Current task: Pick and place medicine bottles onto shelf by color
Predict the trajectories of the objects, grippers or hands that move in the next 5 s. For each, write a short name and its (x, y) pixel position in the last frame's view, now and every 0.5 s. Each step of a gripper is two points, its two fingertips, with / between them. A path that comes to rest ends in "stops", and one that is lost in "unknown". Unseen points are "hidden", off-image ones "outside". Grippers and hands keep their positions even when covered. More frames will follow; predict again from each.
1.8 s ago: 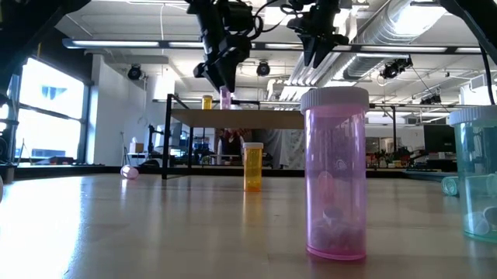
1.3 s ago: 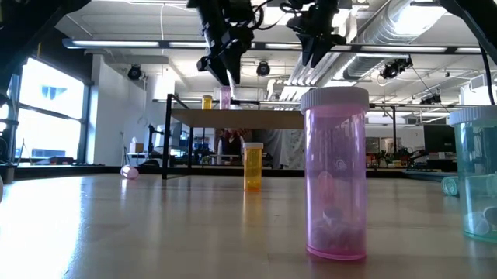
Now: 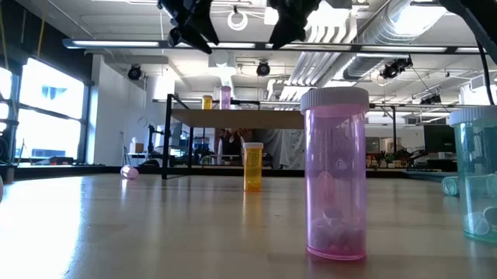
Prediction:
small purple pill bottle: (225, 98) (225, 98) (225, 98) (225, 98) (225, 98) (225, 98) (228, 99) (235, 102) (239, 103) stops
robot's left gripper: (210, 51)/(217, 44) (190, 38)/(197, 31) (185, 39)/(191, 33) stops
robot's right gripper: (270, 42)/(273, 48) (260, 44)/(263, 52) (235, 58)/(238, 66) (223, 75)/(227, 81) (222, 84)/(227, 89) (221, 90)/(225, 93) (223, 91)/(225, 93) (234, 96)/(237, 98) (236, 98)/(239, 100) (238, 99)/(241, 101) (236, 95)/(241, 98)

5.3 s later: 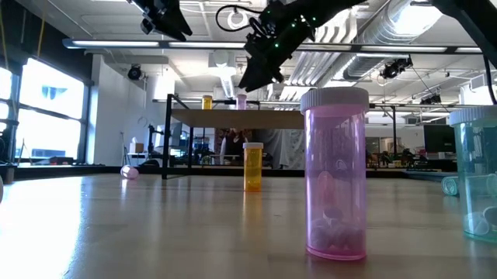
robot's left gripper: (184, 39)/(190, 35) (183, 36)/(188, 31) (182, 35)/(188, 31) (191, 28)/(196, 20) (197, 21)/(201, 11) stops
robot's right gripper: (240, 86)/(246, 90) (243, 65)/(249, 72) (276, 58)/(276, 68) (315, 47)/(310, 61) (397, 39)/(405, 57) outside outside outside outside outside outside

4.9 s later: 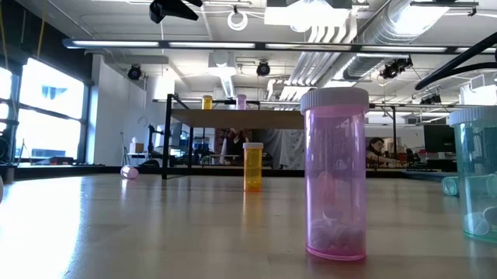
teal pill bottle: hidden hidden (436, 90) (341, 64) (321, 71) (293, 80) (279, 94) (277, 100) (277, 102) stops
robot's left gripper: (198, 19)/(203, 8) (196, 22)/(201, 12) (196, 22)/(201, 12) (197, 20)/(202, 12) (199, 18)/(204, 9) (199, 17)/(204, 9) (203, 10)/(208, 2) stops
robot's right gripper: outside outside (411, 83)/(419, 93) (333, 52)/(340, 58) (317, 61)/(324, 63) (286, 71)/(292, 73) (276, 86)/(281, 88) (271, 93)/(276, 95) (273, 100)/(278, 101) (273, 102)/(279, 104) (272, 103)/(280, 105)

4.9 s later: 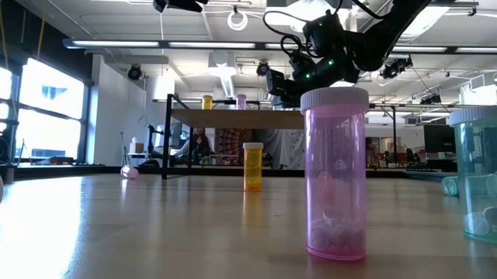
robot's left gripper: (201, 10)/(207, 4) (201, 10)/(207, 4) (201, 10)/(207, 4) (197, 20)/(202, 13) (193, 52)/(197, 42) (191, 66)/(197, 59) (203, 53)/(209, 46) (197, 58)/(204, 52) stops
robot's right gripper: (272, 103)/(280, 106) (272, 102)/(281, 104) (276, 95)/(285, 98) (293, 43)/(301, 50) (309, 22)/(315, 31) (326, 31)/(333, 35) (315, 63)/(321, 66) (317, 94)/(322, 96) (316, 106)/(319, 108) stops

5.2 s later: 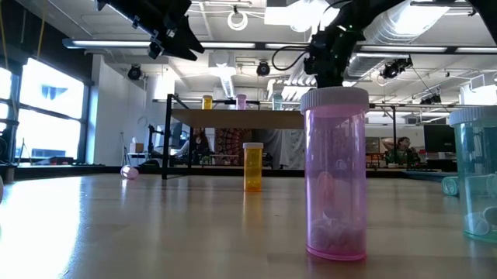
robot's right gripper: (316, 106)/(318, 108) (317, 107)/(319, 109) (315, 108)/(317, 110) (314, 110)/(316, 113) (313, 110)/(315, 113) (318, 112)/(321, 114) (320, 76)/(324, 80) (328, 54)/(333, 60) (338, 51)/(348, 61) (347, 85)/(367, 102) (322, 93)/(347, 114)

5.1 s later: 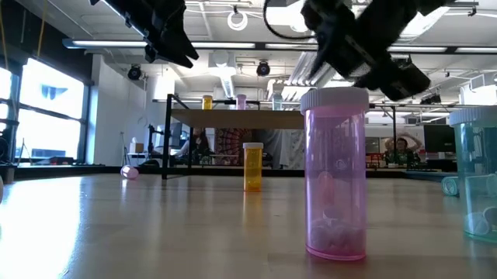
salmon pink pill bottle: (326, 188) (326, 188) (326, 188) (326, 188) (328, 188) (324, 168) (316, 134) (307, 101) (317, 69) (325, 66) (322, 79)
robot's right gripper: (312, 81)/(337, 104) (296, 63)/(320, 80) (309, 138)/(343, 146) (310, 166)/(344, 172) (313, 183)/(343, 187) (317, 184)/(335, 187) (316, 181)/(332, 183) (299, 107)/(310, 111) (314, 57)/(323, 59) (319, 60)/(327, 60) (318, 90)/(326, 89)

